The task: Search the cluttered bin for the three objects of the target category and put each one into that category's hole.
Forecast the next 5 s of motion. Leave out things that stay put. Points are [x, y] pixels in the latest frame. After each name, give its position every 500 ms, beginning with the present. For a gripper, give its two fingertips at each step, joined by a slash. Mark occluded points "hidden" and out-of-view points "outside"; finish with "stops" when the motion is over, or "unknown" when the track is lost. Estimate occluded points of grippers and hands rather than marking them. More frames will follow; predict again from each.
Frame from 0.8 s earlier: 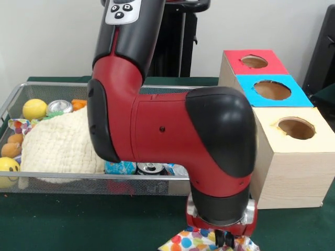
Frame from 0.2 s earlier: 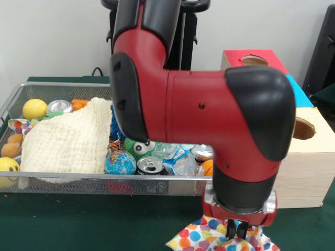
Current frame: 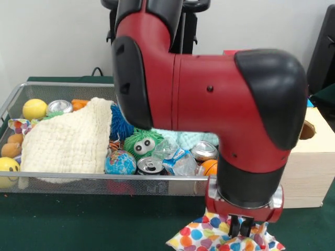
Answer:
colourful polka-dot cloth: [225, 238] [228, 229] [232, 192] [238, 127] [238, 90] [241, 98] [261, 105] [286, 100] [274, 115] [264, 126] [271, 128]
gripper: [235, 238]/[235, 238] [240, 233]/[240, 233] [240, 189]/[240, 189] [250, 118]/[250, 118] [248, 85]/[248, 85] [242, 97]/[242, 97] [270, 106]/[270, 106] [296, 99]/[296, 99] [285, 112]/[285, 112] [266, 135]/[266, 135] [275, 132]/[275, 132]

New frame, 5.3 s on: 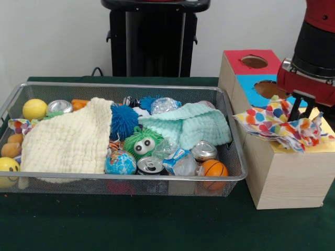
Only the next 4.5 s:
colourful polka-dot cloth: [283, 125] [288, 124] [288, 125] [292, 132] [295, 134] [295, 133] [294, 133] [292, 132] stops
gripper: [290, 129]/[290, 129] [294, 128]/[294, 128] [292, 134]/[292, 134] [286, 156]/[286, 156] [290, 163]/[290, 163] [290, 162]/[290, 162] [289, 161]/[286, 160] [289, 161]/[282, 158] [289, 160]/[280, 157] [290, 158]/[277, 153]

